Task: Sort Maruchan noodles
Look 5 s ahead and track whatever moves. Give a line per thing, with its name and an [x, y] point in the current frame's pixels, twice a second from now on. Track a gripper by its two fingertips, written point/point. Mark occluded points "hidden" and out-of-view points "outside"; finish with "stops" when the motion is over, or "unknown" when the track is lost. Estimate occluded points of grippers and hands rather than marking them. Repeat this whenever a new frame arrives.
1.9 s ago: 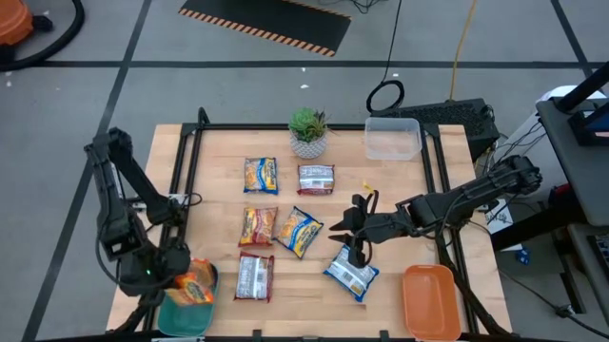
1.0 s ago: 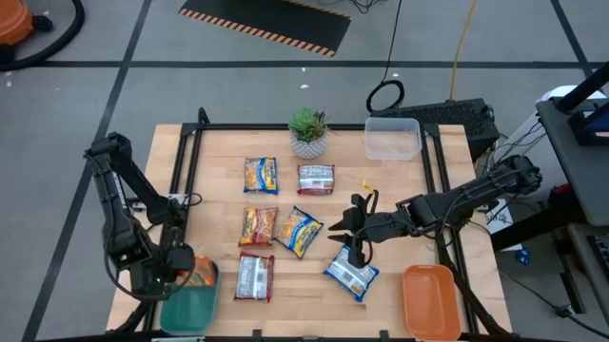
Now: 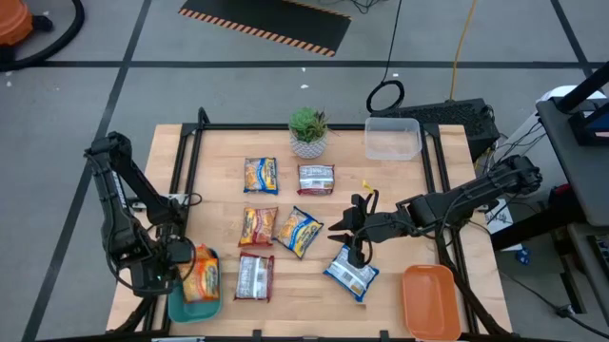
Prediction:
robot's left gripper: [180, 256]/[179, 272] [194, 237]/[195, 254] [227, 218]/[229, 235] [242, 212]/[244, 230] [243, 209]/[246, 226] [243, 209]/[246, 226] [243, 209]/[246, 226] [243, 209]/[246, 226] [243, 208]/[246, 226] [245, 202]/[248, 219] [245, 201]/[249, 218]
robot's right gripper: [328, 235]/[329, 229] [325, 235]/[326, 229] [318, 236]/[319, 230] [315, 234]/[317, 228] [314, 231]/[317, 217] [322, 229]/[324, 215] [320, 230]/[322, 217] [322, 228]/[324, 215] [322, 227]/[324, 215] [316, 232]/[317, 220] [314, 225]/[314, 223]

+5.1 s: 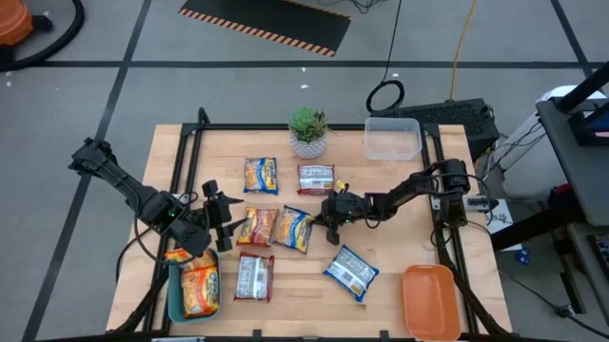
blue and yellow noodle packet: [294, 229] [299, 226] [310, 228] [317, 234] [319, 243] [321, 257] [324, 266] [327, 271] [330, 272] [327, 270] [327, 262]
robot's left gripper: [245, 201]/[249, 218] [245, 201]/[249, 218] [244, 188]/[252, 204] [245, 188]/[252, 204] [263, 217]/[265, 235] [287, 230]/[283, 247] [309, 247]/[299, 269] [319, 251]/[304, 273] [318, 269]/[298, 290] [324, 258]/[309, 280] [320, 263]/[312, 276]
robot's right gripper: [314, 224]/[314, 224] [314, 218]/[314, 218] [318, 223]/[318, 223] [321, 224]/[321, 224] [323, 240]/[323, 240] [327, 256]/[327, 256] [331, 266]/[331, 266] [330, 265]/[330, 265] [328, 263]/[328, 263] stops

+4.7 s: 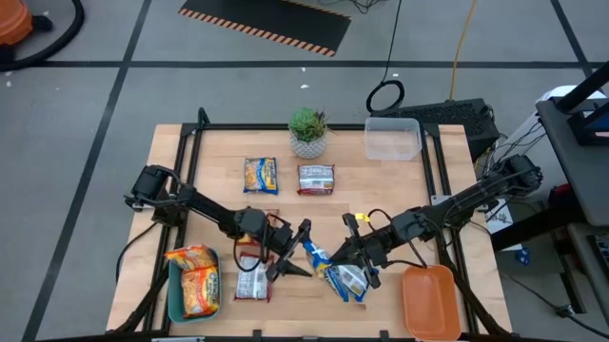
blue and yellow noodle packet: [325, 269] [327, 257] [329, 245] [331, 234] [328, 225] [326, 218] [327, 219] [327, 219] [329, 221] [333, 224] [366, 263]
robot's left gripper: [322, 260]/[310, 278] [319, 265]/[314, 274] [322, 258]/[317, 266] [326, 231]/[326, 239] [321, 218]/[322, 225] [319, 215]/[320, 222] [318, 215]/[320, 223] [318, 215]/[320, 222] [318, 216]/[320, 223] [310, 211]/[313, 224] [279, 188]/[286, 201]
robot's right gripper: [328, 263]/[328, 263] [326, 259]/[326, 259] [334, 248]/[332, 242] [337, 231]/[338, 219] [340, 225]/[343, 212] [333, 217]/[338, 201] [331, 228]/[334, 214] [329, 226]/[332, 213] [330, 224]/[331, 218] [337, 226]/[337, 220] [367, 268]/[366, 263]

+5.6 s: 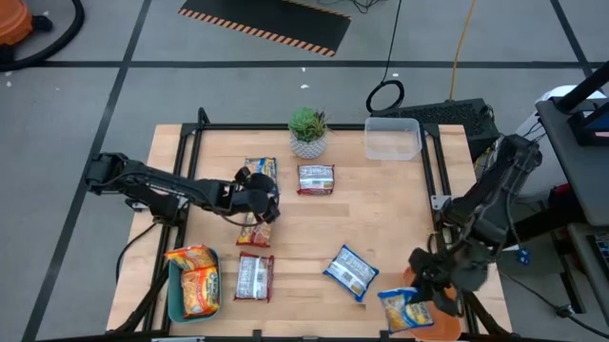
blue and yellow noodle packet: [405, 309] [428, 286] [424, 275] [424, 273] [426, 274] stops
robot's left gripper: [270, 182]/[279, 194] [268, 181]/[276, 192] [269, 181]/[277, 192] [269, 181]/[277, 192] [269, 182]/[277, 194] [269, 182]/[278, 194] [271, 182]/[279, 193] [254, 178]/[264, 188] [237, 177]/[247, 185] [234, 181]/[244, 190] [239, 184]/[248, 194]
robot's right gripper: [412, 302]/[411, 297] [434, 281]/[434, 276] [430, 272]/[430, 267] [430, 270]/[430, 265] [430, 271]/[430, 264] [428, 263]/[430, 250] [399, 231]/[402, 218] [382, 224]/[388, 209] stops

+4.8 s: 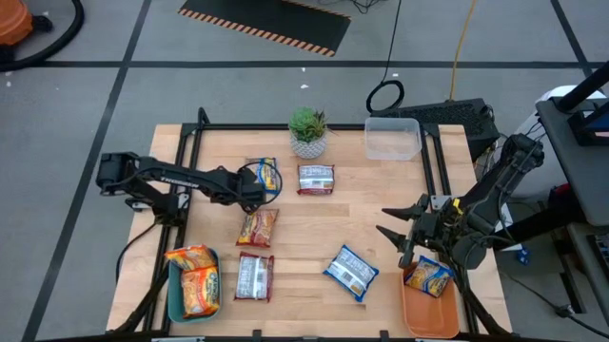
blue and yellow noodle packet: [261, 176] [261, 176] [261, 176] [264, 177] [267, 178] [273, 183] [288, 199] [292, 214] [293, 216] stops
robot's left gripper: [236, 182]/[245, 192] [242, 185]/[250, 195] [245, 184]/[253, 195] [248, 188]/[252, 194] [252, 190]/[252, 191] [260, 190]/[260, 190] [272, 197]/[272, 198] [278, 203]/[278, 204] [278, 203]/[278, 204] [276, 205]/[276, 205] [282, 209]/[282, 209]
robot's right gripper: [378, 225]/[384, 210] [376, 224]/[381, 209] [375, 225]/[380, 209] [375, 225]/[380, 209] [375, 225]/[380, 209] [375, 224]/[380, 209] [375, 225]/[380, 209] [375, 224]/[380, 209] [375, 224]/[380, 209] [375, 225]/[380, 209] [347, 242]/[351, 225]

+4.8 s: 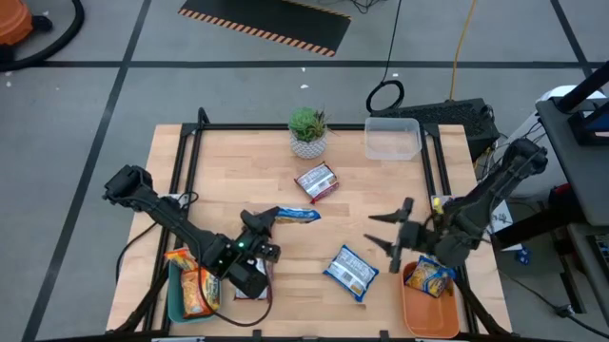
blue and yellow noodle packet: [296, 216] [301, 220] [304, 225] [305, 226] [306, 227] [306, 228] [306, 229] [306, 229] [306, 229] [305, 229] [312, 228]
robot's left gripper: [280, 207]/[280, 208] [284, 210]/[284, 211] [288, 215]/[288, 215] [289, 216]/[289, 216] [289, 216]/[289, 216] [289, 217]/[289, 218] [287, 219]/[288, 221] [287, 219]/[288, 221] [287, 220]/[288, 222] [285, 217]/[288, 224] [266, 213]/[275, 229]
robot's right gripper: [363, 235]/[367, 219] [338, 237]/[342, 218] [320, 235]/[325, 215] [308, 240]/[310, 220] [305, 239]/[306, 224] [305, 236]/[306, 226] [309, 235]/[310, 225] stops

